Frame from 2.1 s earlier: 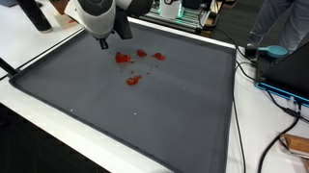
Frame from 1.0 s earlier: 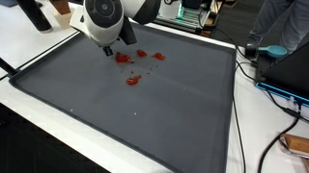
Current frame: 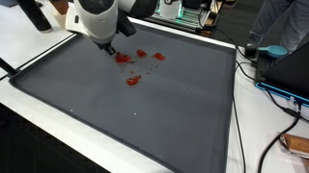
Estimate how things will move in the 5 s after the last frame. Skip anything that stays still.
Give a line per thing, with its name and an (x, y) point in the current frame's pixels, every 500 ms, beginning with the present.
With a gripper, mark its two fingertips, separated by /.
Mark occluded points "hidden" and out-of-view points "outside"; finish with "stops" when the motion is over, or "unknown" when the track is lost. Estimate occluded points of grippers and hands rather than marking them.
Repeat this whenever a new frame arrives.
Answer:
thin wooden stick: hidden hidden hidden (107, 39) (111, 35) (113, 35) (122, 37) (134, 39) (145, 41) (155, 43) (158, 47)
gripper: (101, 45)/(103, 47) (99, 46)/(101, 48) (99, 40)/(101, 42) (101, 33)/(104, 34) (106, 28)/(109, 28) (107, 27)/(110, 27) (114, 29)/(117, 29) (129, 36)/(133, 36) (146, 40)/(149, 39) (153, 39)/(155, 37) (155, 42)/(158, 40)

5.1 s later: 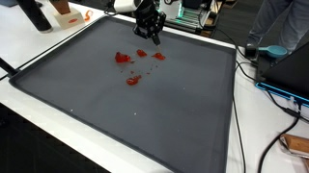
thin wooden stick: (158, 47) (157, 50) (158, 51) (158, 51) (158, 50) (157, 47) (155, 39) (156, 32) (163, 32) (178, 36) (185, 40)
gripper: (155, 43)/(157, 41) (154, 45)/(156, 44) (155, 47)/(157, 46) (155, 48)/(157, 46) (155, 47)/(157, 46) (153, 43)/(156, 42) (152, 33)/(154, 31) (153, 24)/(156, 23) (155, 24)/(158, 23) (176, 30)/(178, 28) (180, 36)/(183, 34)

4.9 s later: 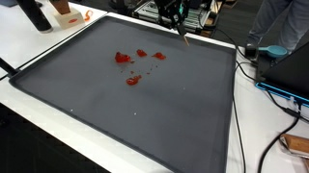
thin wooden stick: (185, 39) (185, 45) (182, 52) (179, 55) (177, 56) (172, 53) (167, 51) (162, 46) (158, 39) (152, 38) (148, 40)
gripper: (180, 34)/(183, 32) (180, 40)/(183, 38) (177, 47)/(180, 46) (175, 50)/(177, 49) (173, 52)/(175, 51) (170, 53)/(173, 52) (165, 50)/(168, 49) (160, 42)/(163, 42) (157, 34)/(159, 35) (151, 33)/(153, 35) (147, 33)/(148, 36)

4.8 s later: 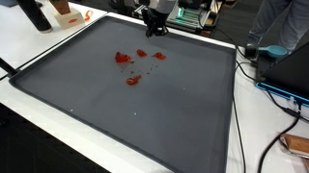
thin wooden stick: (149, 39) (146, 42) hidden hidden hidden hidden hidden hidden (151, 51) (154, 48) (157, 45)
gripper: (148, 33)/(150, 35) (146, 36)/(148, 38) (147, 40)/(148, 42) (147, 41)/(149, 43) (148, 43)/(149, 45) (148, 45)/(150, 47) (149, 46)/(150, 48) (149, 46)/(151, 48) (151, 46)/(153, 48) (154, 44)/(157, 45) (156, 38)/(159, 39)

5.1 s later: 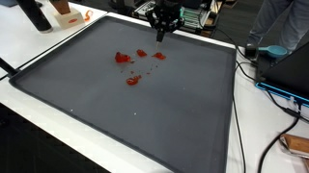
thin wooden stick: (158, 44) (161, 41) (160, 41) (150, 41) (120, 42) (116, 48) (117, 51) stops
gripper: (158, 37)/(161, 38) (161, 34)/(164, 34) (161, 34)/(164, 34) (147, 34)/(151, 34) (116, 34)/(119, 35) (112, 42)/(115, 43) (113, 44)/(116, 46) (115, 46)/(117, 47) stops

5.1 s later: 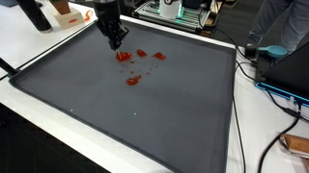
thin wooden stick: (118, 52) (112, 41) (108, 30) (108, 27) (113, 30) (118, 33) (124, 36) (130, 39) (134, 42) (135, 45) (135, 48)
gripper: (115, 46)/(117, 48) (107, 34)/(110, 35) (103, 19)/(106, 21) (102, 16)/(105, 17) (102, 16)/(105, 18) (111, 23)/(114, 23) (121, 28)/(123, 27) (125, 34)/(127, 32) (126, 36)/(128, 35) (127, 40)/(129, 38) (128, 44)/(130, 43)

